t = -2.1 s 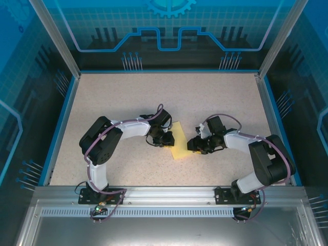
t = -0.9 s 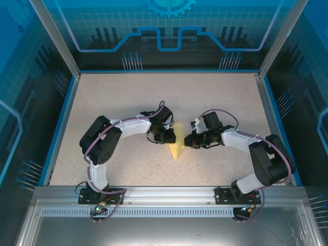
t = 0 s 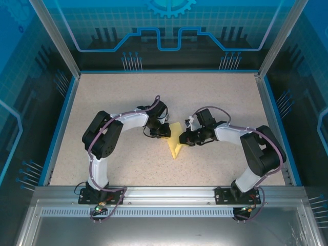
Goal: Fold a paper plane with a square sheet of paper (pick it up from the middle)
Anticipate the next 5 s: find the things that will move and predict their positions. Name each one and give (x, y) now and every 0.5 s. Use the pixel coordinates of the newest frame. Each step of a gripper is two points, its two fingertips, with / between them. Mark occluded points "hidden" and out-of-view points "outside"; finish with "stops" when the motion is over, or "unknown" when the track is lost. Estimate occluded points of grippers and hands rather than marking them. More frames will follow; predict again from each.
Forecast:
robot's left gripper: (167, 138)/(168, 137) (167, 138)/(168, 137) (167, 137)/(169, 137) (167, 137)/(169, 137) (167, 137)/(169, 137) (168, 137)/(169, 137) (168, 137)/(169, 137) (168, 137)/(169, 137) (166, 137)/(168, 137) (165, 139)/(166, 139) (170, 144)/(170, 144)
robot's right gripper: (178, 143)/(179, 143) (175, 142)/(175, 142) (174, 142)/(175, 142) (173, 143)/(175, 144) (173, 143)/(174, 144) (173, 144)/(174, 144) (172, 143)/(174, 143) (171, 143)/(173, 143) (169, 142)/(173, 143) (171, 143)/(173, 144) (172, 144)/(173, 144)

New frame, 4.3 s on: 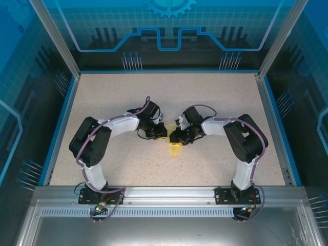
robot's left gripper: (164, 138)/(166, 137) (169, 142)/(169, 141) (170, 145)/(170, 145) (170, 145)/(170, 145) (170, 145)/(171, 144) stops
robot's right gripper: (170, 142)/(173, 143) (172, 143)/(173, 144) (173, 144)/(173, 144) (173, 144)/(173, 144) (175, 143)/(176, 144) (178, 145)/(179, 146) (182, 145)/(182, 145) (187, 142)/(188, 142) (181, 140)/(182, 140) (182, 139)/(183, 140) (186, 139)/(186, 140)

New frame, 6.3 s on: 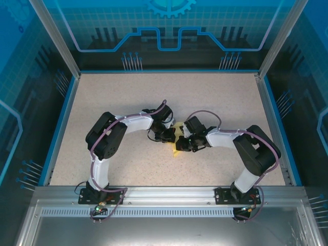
robot's right gripper: (177, 148)/(177, 148) (177, 150)/(178, 150) (177, 153)/(177, 153) (174, 154)/(175, 154) (173, 157)/(174, 157) (173, 158)/(173, 158) (171, 151)/(171, 151) (175, 153)/(175, 153) (180, 145)/(181, 145) (184, 144)/(185, 144) (191, 139)/(192, 139)

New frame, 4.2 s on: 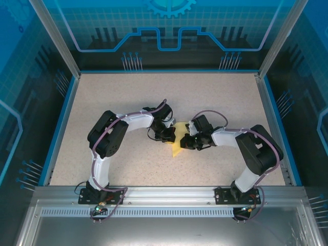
robot's left gripper: (173, 143)/(173, 143) (173, 143)/(173, 143) (173, 142)/(173, 142) (171, 136)/(175, 136) (168, 136)/(176, 139) (175, 146)/(182, 150) (177, 145)/(181, 148) (176, 146)/(180, 149) (176, 145)/(181, 149) stops
robot's right gripper: (181, 146)/(181, 146) (189, 141)/(189, 142) (191, 136)/(193, 136) (188, 137)/(192, 138) (185, 135)/(188, 137) stops

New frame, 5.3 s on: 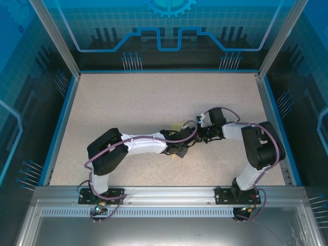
robot's left gripper: (178, 145)/(182, 149) (178, 146)/(180, 148) (178, 147)/(179, 148) stops
robot's right gripper: (185, 137)/(186, 137) (186, 138)/(186, 138) (185, 138)/(187, 139) (188, 135)/(191, 138) (188, 138)/(189, 139) (185, 144)/(186, 145) (185, 146)/(187, 146) (185, 131)/(188, 132) (183, 133)/(188, 135) (185, 126)/(189, 128) (184, 133)/(190, 135)

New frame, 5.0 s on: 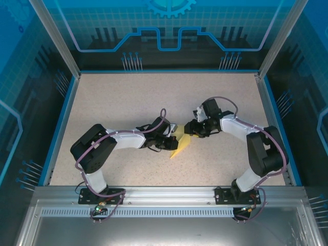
robot's left gripper: (177, 147)/(177, 147) (177, 147)/(178, 147) (176, 147)/(179, 148) (171, 143)/(175, 144) (170, 147)/(172, 148) (172, 147)/(173, 147) (172, 147)/(173, 147) (172, 146)/(173, 146) (173, 146)/(173, 146) (175, 143)/(176, 143) (176, 147)/(177, 147)
robot's right gripper: (184, 133)/(190, 134) (180, 137)/(185, 139) (181, 139)/(184, 140) (184, 141)/(185, 142) (184, 141)/(185, 142) (183, 142)/(187, 143) (182, 143)/(186, 144) (184, 145)/(185, 146) stops

